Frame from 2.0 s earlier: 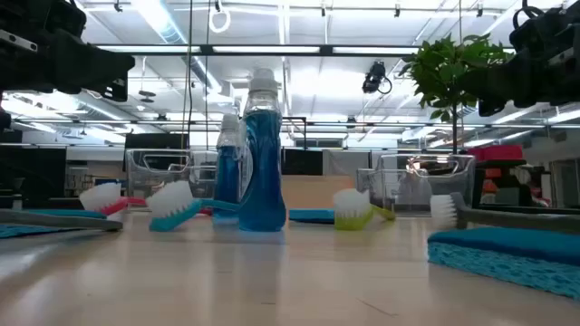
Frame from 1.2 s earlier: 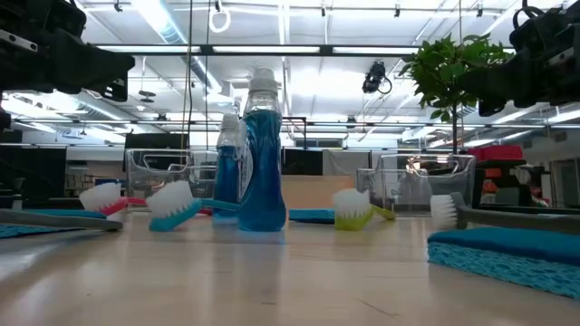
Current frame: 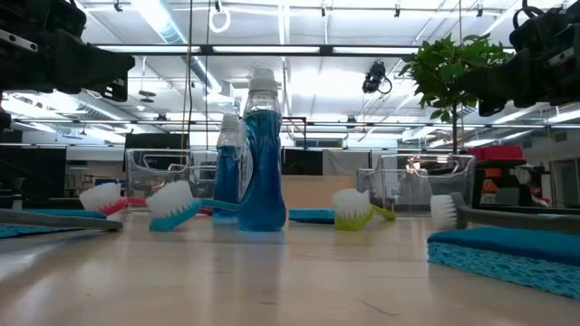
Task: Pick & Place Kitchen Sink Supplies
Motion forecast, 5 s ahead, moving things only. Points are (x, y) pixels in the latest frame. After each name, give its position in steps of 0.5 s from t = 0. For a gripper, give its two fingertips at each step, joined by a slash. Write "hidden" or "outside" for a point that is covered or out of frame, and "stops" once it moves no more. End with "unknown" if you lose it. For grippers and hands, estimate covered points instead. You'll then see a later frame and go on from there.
robot's left gripper: (130, 61)/(130, 61) (130, 61)/(130, 61) (130, 61)/(130, 61) (130, 61)/(130, 61) (130, 61)/(130, 61) (130, 61)/(130, 61) (131, 60)/(130, 60) (127, 19)/(127, 19) outside outside outside
robot's right gripper: (456, 83)/(454, 84) (456, 83)/(454, 84) (456, 83)/(454, 84) (456, 83)/(454, 84) (456, 83)/(454, 84) (456, 83)/(454, 84) (456, 83)/(454, 84) (457, 72)/(455, 73) (462, 19)/(461, 22) outside outside

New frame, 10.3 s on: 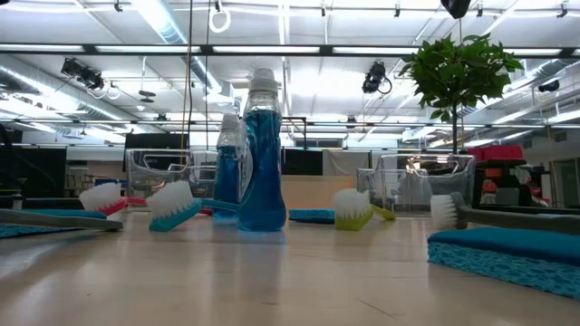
blue dish soap bottle: hidden hidden hidden hidden hidden hidden hidden (182, 7) (204, 30) (204, 58) (202, 88)
robot's left gripper: outside outside outside outside outside outside outside outside outside (189, 24)/(195, 20) (194, 60)/(201, 59)

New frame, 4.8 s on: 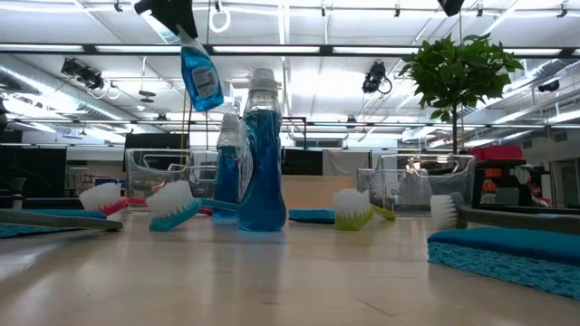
blue dish soap bottle: (199, 72) (205, 111) (205, 134) (188, 151) (185, 166) (187, 169) stops
robot's left gripper: (190, 43)/(196, 41) (203, 83)/(208, 82) (203, 106)/(209, 105) (189, 122)/(196, 122) (188, 139)/(195, 139) (190, 142)/(197, 141) (190, 142)/(197, 141) (190, 148)/(198, 148) (187, 148)/(201, 148) (175, 147)/(191, 149) (177, 125)/(195, 124)

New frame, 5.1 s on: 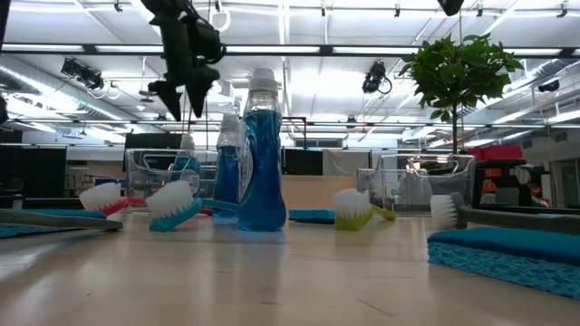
robot's left gripper: (181, 120)/(199, 117) (203, 91)/(216, 80) (223, 71)/(222, 54) (243, 54)/(222, 45) (250, 81)/(230, 74) (255, 107)/(232, 102) (249, 117)/(224, 116) (247, 118)/(221, 116) (245, 123)/(219, 119) (246, 130)/(221, 126) (241, 131)/(223, 127)

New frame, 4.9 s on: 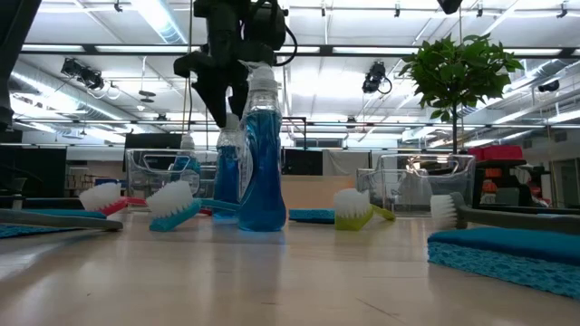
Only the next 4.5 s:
blue dish soap bottle: (228, 169) (228, 169) (227, 168) (224, 164) (220, 155) (217, 147) (221, 121) (243, 87) (247, 75) (234, 96)
robot's left gripper: (241, 131)/(222, 127) (239, 130)/(225, 128) (238, 129)/(226, 126) (235, 126)/(222, 123) (233, 120)/(219, 116) (230, 99)/(216, 94) (228, 77)/(216, 72) (246, 41)/(239, 37) (237, 39)/(234, 36) (226, 64)/(229, 60)

